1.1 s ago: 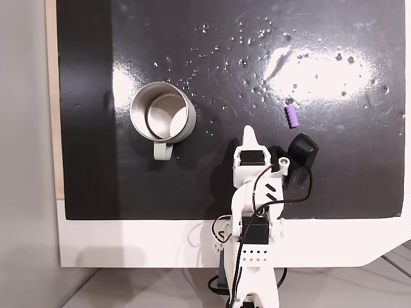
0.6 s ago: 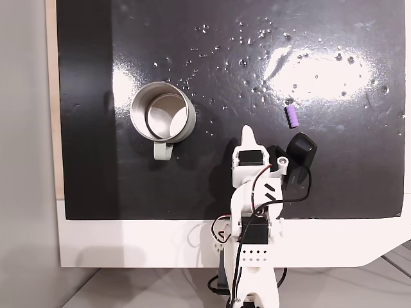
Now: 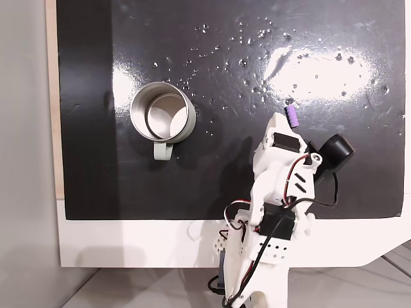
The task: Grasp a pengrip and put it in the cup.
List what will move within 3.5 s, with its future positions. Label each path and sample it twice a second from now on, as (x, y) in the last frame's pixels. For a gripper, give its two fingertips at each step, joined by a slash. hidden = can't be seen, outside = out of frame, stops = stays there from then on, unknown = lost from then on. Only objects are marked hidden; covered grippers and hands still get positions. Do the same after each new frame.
purple pen grip: (292, 116) (292, 116) (292, 116) hidden hidden (287, 106) hidden hidden
gripper: (278, 119)/(278, 119) (295, 118)/(298, 115) (291, 126)/(303, 115) (289, 124)/(301, 113) (291, 122)/(296, 118) (294, 119)/(294, 118) (245, 98)/(245, 97) (173, 116)/(173, 116)

